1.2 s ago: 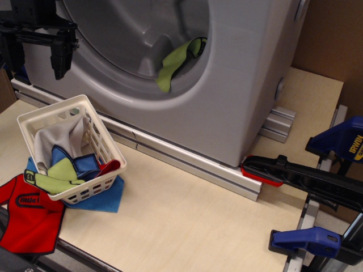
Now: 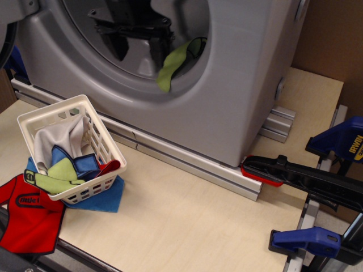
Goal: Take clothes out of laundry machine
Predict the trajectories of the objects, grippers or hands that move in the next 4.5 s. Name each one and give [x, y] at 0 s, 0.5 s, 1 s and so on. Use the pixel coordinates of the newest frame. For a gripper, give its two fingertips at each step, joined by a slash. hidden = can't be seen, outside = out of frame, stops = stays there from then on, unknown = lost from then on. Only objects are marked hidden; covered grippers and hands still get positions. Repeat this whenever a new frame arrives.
green sock: [178, 61] [178, 61] [179, 60] [179, 60] [154, 74] [98, 93] [43, 111] [64, 122] [62, 132] [68, 136]
black gripper: [121, 60]/[161, 69] [145, 50]/[182, 56] [165, 53]/[194, 58] [173, 59]/[186, 61] [150, 71]/[157, 73] [91, 90]/[100, 92] [32, 109]/[43, 110] [53, 118]/[64, 119] [38, 120]/[66, 121] [22, 105]/[69, 108]

